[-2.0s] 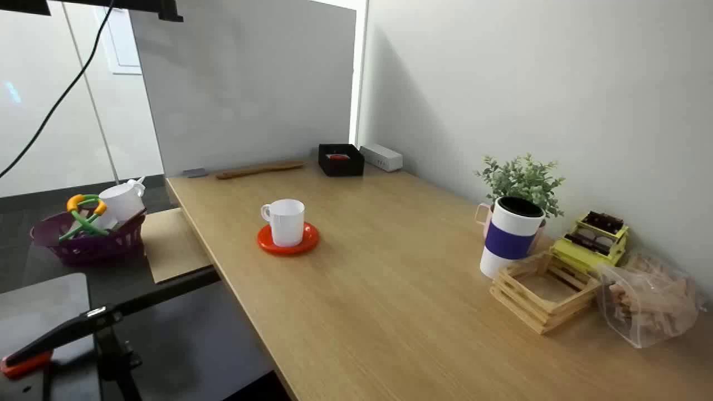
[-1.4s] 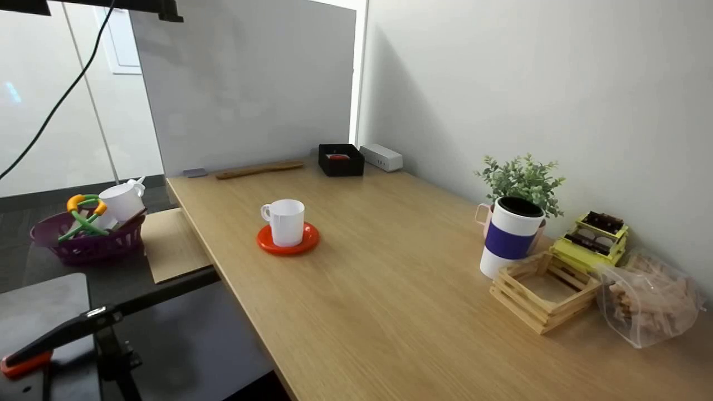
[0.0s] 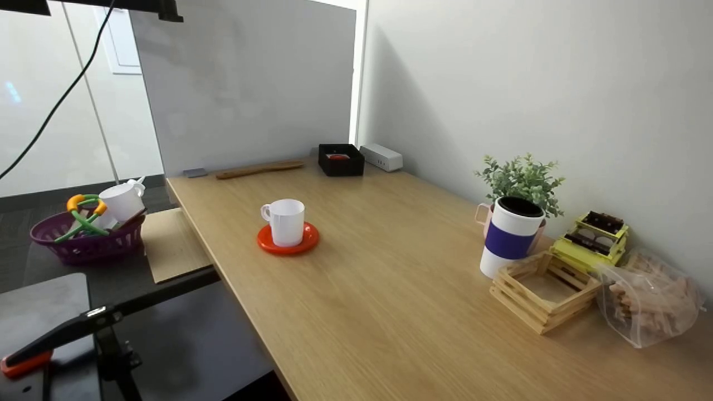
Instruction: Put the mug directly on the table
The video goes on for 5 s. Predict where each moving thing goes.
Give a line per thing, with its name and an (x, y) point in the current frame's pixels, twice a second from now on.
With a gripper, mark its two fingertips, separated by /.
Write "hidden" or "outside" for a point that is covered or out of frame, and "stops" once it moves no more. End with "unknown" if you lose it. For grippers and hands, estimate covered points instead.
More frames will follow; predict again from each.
gripper: outside outside outside outside outside outside outside outside outside outside (330, 60)/(276, 37)

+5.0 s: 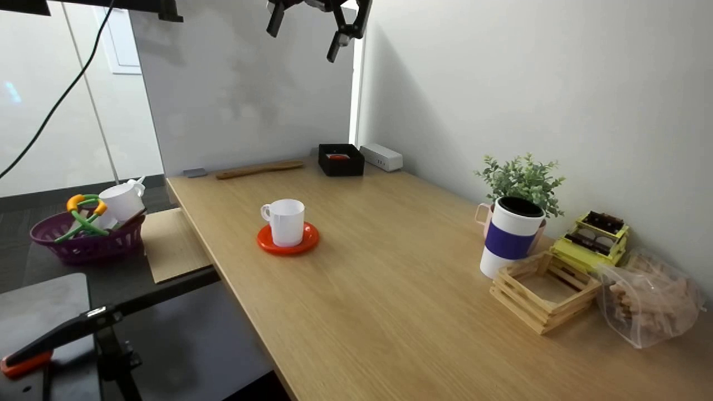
gripper: (330, 60)/(276, 37) (333, 61)/(280, 36) (359, 87)/(310, 75) (349, 110)/(306, 98) (342, 132)/(301, 118) (340, 135)/(300, 121) (333, 171)/(295, 154) (332, 188)/(296, 170) (335, 194)/(300, 176) (343, 195)/(309, 179) (350, 203)/(317, 192)

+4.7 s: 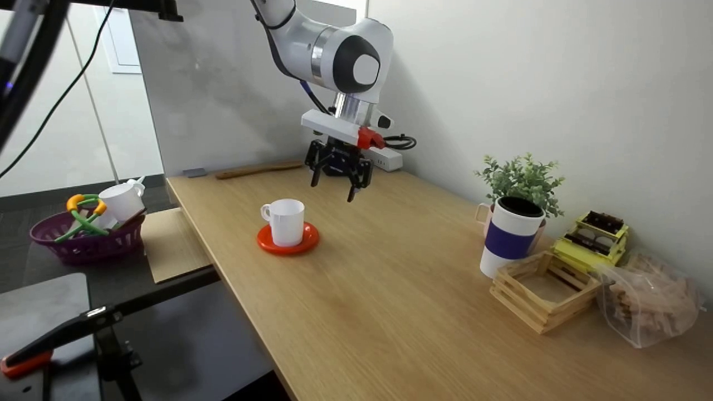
gripper: (349, 200)/(315, 186) (350, 200)/(318, 191) (343, 197)/(313, 190) (343, 198)/(313, 190) (335, 199)/(307, 190) (333, 192)/(307, 183) (316, 198)/(293, 186) (300, 201)/(282, 186) (299, 202)/(287, 184) (303, 210)/(294, 189) (301, 217)/(292, 194)

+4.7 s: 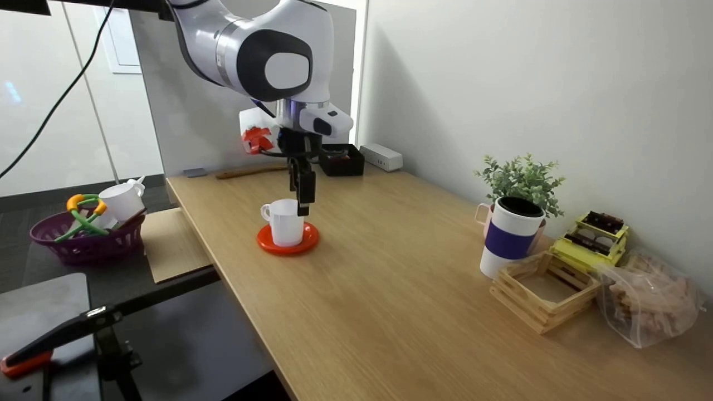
white mug: (285, 223) (285, 223) (285, 223) (285, 223) (284, 224) (286, 218) (290, 206) (306, 194) (333, 189) (347, 202) (344, 214)
gripper: (303, 213)/(295, 190) (297, 225)/(290, 201) (288, 234)/(282, 210) (286, 234)/(281, 215) (285, 230)/(283, 224) (287, 223)/(287, 223) (291, 208)/(290, 208) (308, 187)/(308, 187) (340, 188)/(339, 188) (354, 208)/(354, 207) (346, 222)/(346, 221)

